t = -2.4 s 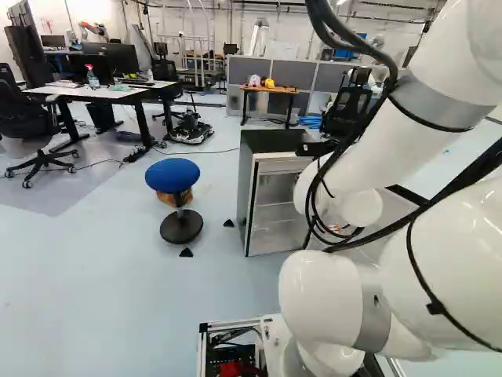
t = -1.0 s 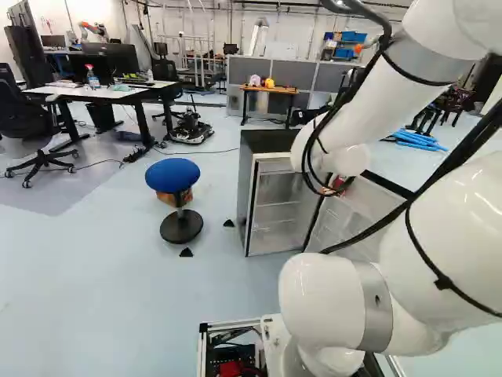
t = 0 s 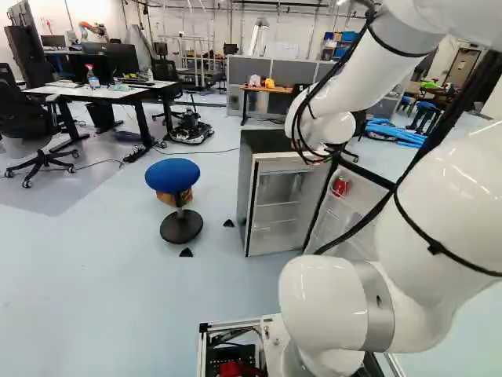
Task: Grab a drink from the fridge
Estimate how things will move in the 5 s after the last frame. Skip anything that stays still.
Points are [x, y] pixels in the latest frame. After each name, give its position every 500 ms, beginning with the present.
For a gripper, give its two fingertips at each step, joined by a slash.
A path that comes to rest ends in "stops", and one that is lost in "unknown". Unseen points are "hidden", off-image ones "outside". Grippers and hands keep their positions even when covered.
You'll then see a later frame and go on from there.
robot's right gripper: [293, 129]/[304, 130] [291, 126]/[302, 127] [287, 124]/[297, 126] [284, 121]/[293, 123] [281, 119]/[290, 121] [279, 122]/[288, 123] [278, 123]/[287, 125] [278, 126]/[287, 128] [277, 128]/[286, 129] [272, 126]/[292, 130] [272, 128]/[298, 133]

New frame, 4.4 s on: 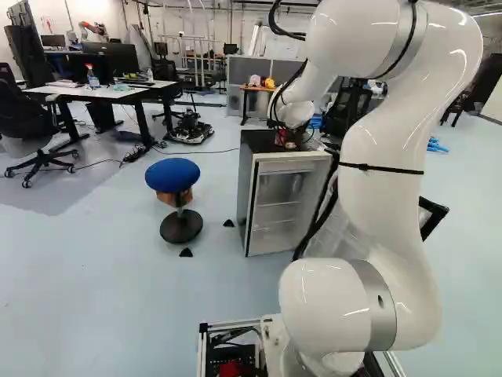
robot's right gripper: [274, 127]/[290, 130] [271, 128]/[297, 132] [277, 134]/[304, 139] [285, 140]/[314, 144] [297, 146]/[328, 151] [308, 153]/[341, 160] [319, 155]/[352, 163] [330, 155]/[364, 164] [339, 157]/[373, 168] [348, 158]/[382, 172] [359, 158]/[392, 172]

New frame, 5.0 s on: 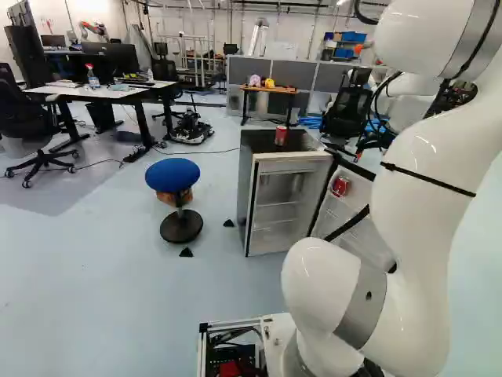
robot's right gripper: [359, 158]/[392, 172] [367, 159]/[400, 175] [374, 160]/[406, 178] [376, 161]/[407, 179] [372, 163]/[401, 181] [370, 168]/[398, 186] [367, 174]/[394, 192] [368, 175]/[395, 194] [368, 178]/[396, 197] [368, 182]/[397, 202] [369, 187]/[398, 208]

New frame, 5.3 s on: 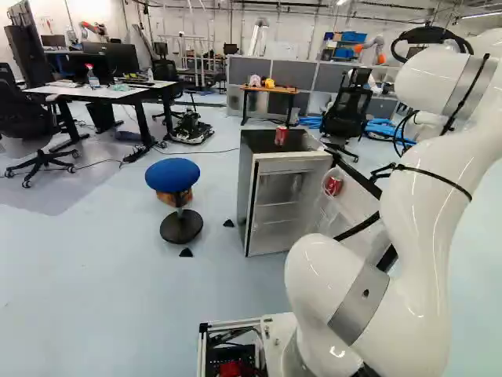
mini fridge door: [352, 230] [345, 232] [336, 232] [327, 232] [317, 232] [308, 229] [301, 225] [298, 224] [296, 223] [295, 221] [293, 218]
robot's right gripper: [368, 189]/[398, 212] [365, 194]/[397, 218] [359, 198]/[391, 224] [352, 203]/[384, 229] [343, 204]/[376, 230] [334, 203]/[367, 228] [327, 203]/[360, 225] [321, 202]/[356, 219] [315, 200]/[351, 210] [306, 196]/[341, 198] [295, 193]/[327, 193]

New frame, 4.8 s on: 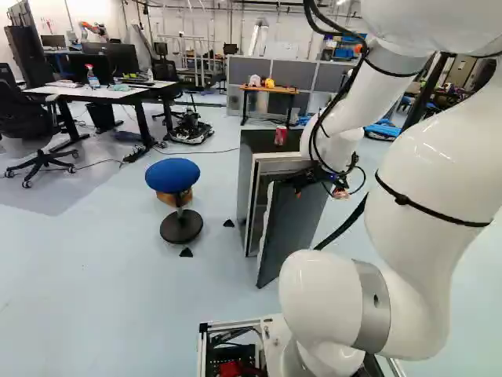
mini fridge door: [293, 219] [292, 216] [291, 214] [290, 212] [290, 210] stops
robot's right gripper: [299, 194]/[333, 195] [290, 190]/[322, 189] [285, 185]/[316, 184] [281, 180]/[310, 178] [278, 176]/[305, 173] [276, 174]/[304, 172] [276, 176]/[304, 174] [275, 170]/[303, 168] [276, 174]/[304, 172] [274, 166]/[303, 164] [273, 151]/[302, 150]

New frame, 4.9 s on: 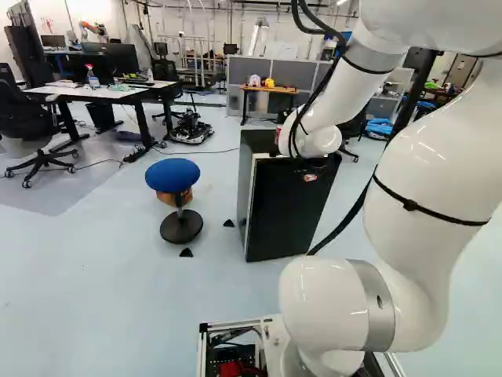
robot's right gripper: [273, 154]/[302, 153] [274, 136]/[303, 136] [275, 132]/[304, 133] [274, 133]/[302, 134] [272, 133]/[300, 134] [271, 132]/[299, 132] [271, 130]/[297, 131] [272, 130]/[298, 132] [270, 134]/[295, 135] stops

